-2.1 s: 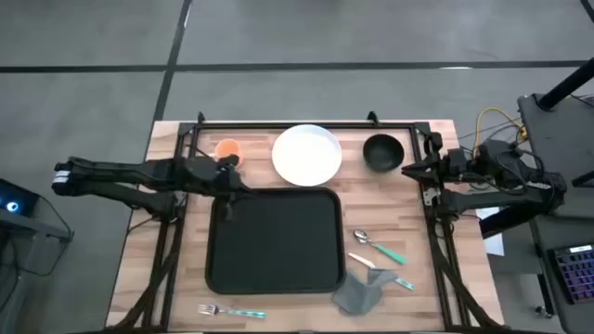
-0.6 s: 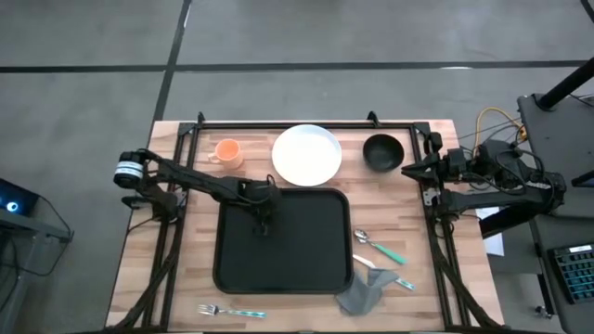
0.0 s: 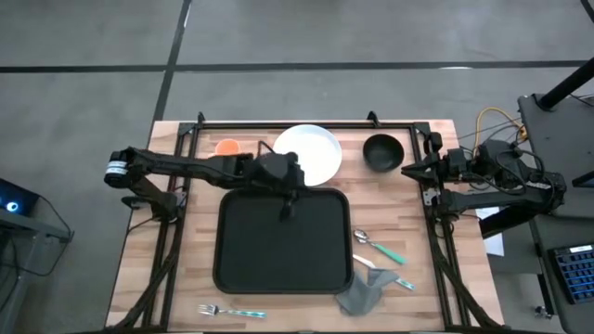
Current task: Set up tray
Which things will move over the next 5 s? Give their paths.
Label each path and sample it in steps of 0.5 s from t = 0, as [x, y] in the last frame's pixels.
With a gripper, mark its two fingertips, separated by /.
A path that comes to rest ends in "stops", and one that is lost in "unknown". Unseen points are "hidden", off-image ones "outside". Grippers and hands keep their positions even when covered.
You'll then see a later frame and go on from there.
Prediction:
robot's left gripper: [311, 188]/[311, 188] [317, 150]/[317, 150] [301, 121]/[301, 121] [311, 133]/[311, 133] [312, 169]/[312, 169] [251, 192]/[251, 192] [236, 196]/[236, 196] [234, 199]/[234, 199] [230, 198]/[230, 198] [231, 198]/[231, 198] [236, 202]/[236, 202]
robot's right gripper: [400, 172]/[400, 171] [400, 172]/[400, 171] [400, 172]/[400, 171] [400, 172]/[400, 171] [400, 172]/[400, 171] [400, 172]/[400, 171] [400, 172]/[400, 171] [400, 172]/[400, 171] [390, 175]/[390, 174] [382, 176]/[382, 175] [386, 177]/[385, 175]

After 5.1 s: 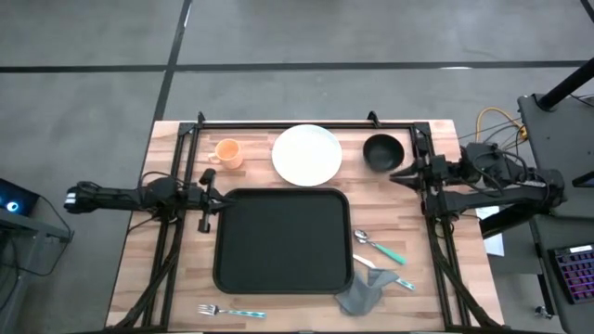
robot's left gripper: [237, 202]/[237, 202] [238, 202]/[238, 202] [235, 181]/[235, 181] [229, 166]/[229, 167] [227, 155]/[233, 162] [225, 153]/[232, 160] [230, 148]/[237, 153] [237, 146]/[244, 152] [232, 149]/[239, 154] [236, 157]/[237, 157] [243, 164]/[243, 164]
robot's right gripper: [389, 182]/[389, 180] [398, 192]/[398, 191] [382, 200]/[382, 199] [376, 198]/[376, 197] stops

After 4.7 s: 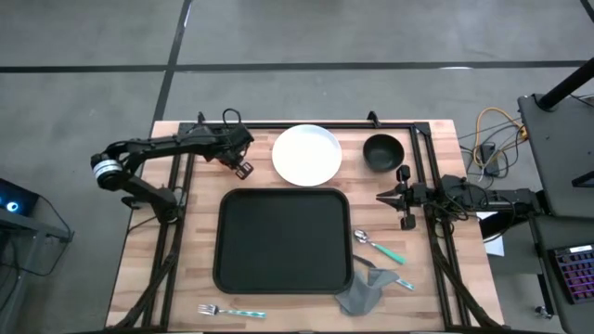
orange mug: [227, 154] hidden [242, 194] hidden hidden hidden hidden hidden hidden [233, 199] [233, 199]
robot's left gripper: [237, 159]/[237, 159] [248, 173]/[248, 173] [247, 201]/[247, 201] [240, 208]/[240, 208] [239, 209]/[239, 209] [239, 209]/[239, 209] [238, 207]/[239, 210] [237, 206]/[238, 211] [236, 204]/[237, 209] [252, 196]/[253, 202] [269, 199]/[269, 205]

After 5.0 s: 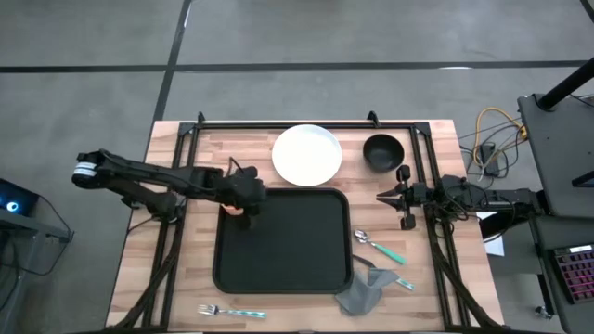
robot's left gripper: [269, 199]/[269, 205] [253, 196]/[253, 202] [232, 190]/[232, 196] [225, 188]/[224, 195] [230, 192]/[230, 198] [233, 196]/[233, 202] stops

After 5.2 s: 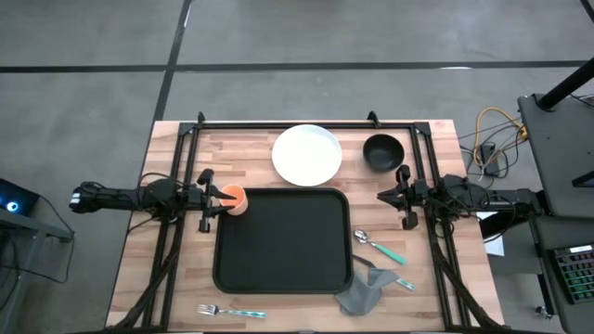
robot's right gripper: [377, 197]/[377, 196] [381, 187]/[381, 185] [368, 181]/[368, 180] [346, 175]/[346, 173] [335, 174]/[335, 172] [329, 178]/[328, 168] [329, 181]/[328, 170] [328, 182]/[327, 171] [330, 182]/[329, 171] [329, 182]/[328, 172] [328, 175]/[328, 174]

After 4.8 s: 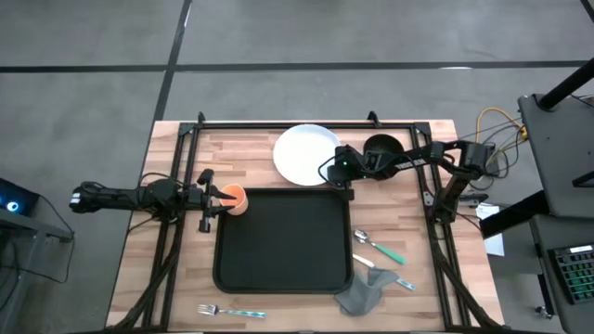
white plate: [308, 155] [326, 144] [317, 149] [311, 161] [302, 187] [292, 214] [283, 229] [271, 241] [262, 247] [258, 248] [256, 248]
robot's right gripper: [329, 178]/[329, 173] [326, 175]/[326, 174] [319, 178]/[319, 178] [318, 192]/[318, 192] [320, 212]/[320, 212] [320, 237]/[320, 237] [316, 249]/[316, 249] [304, 258]/[304, 258] [293, 264]/[293, 264] stops

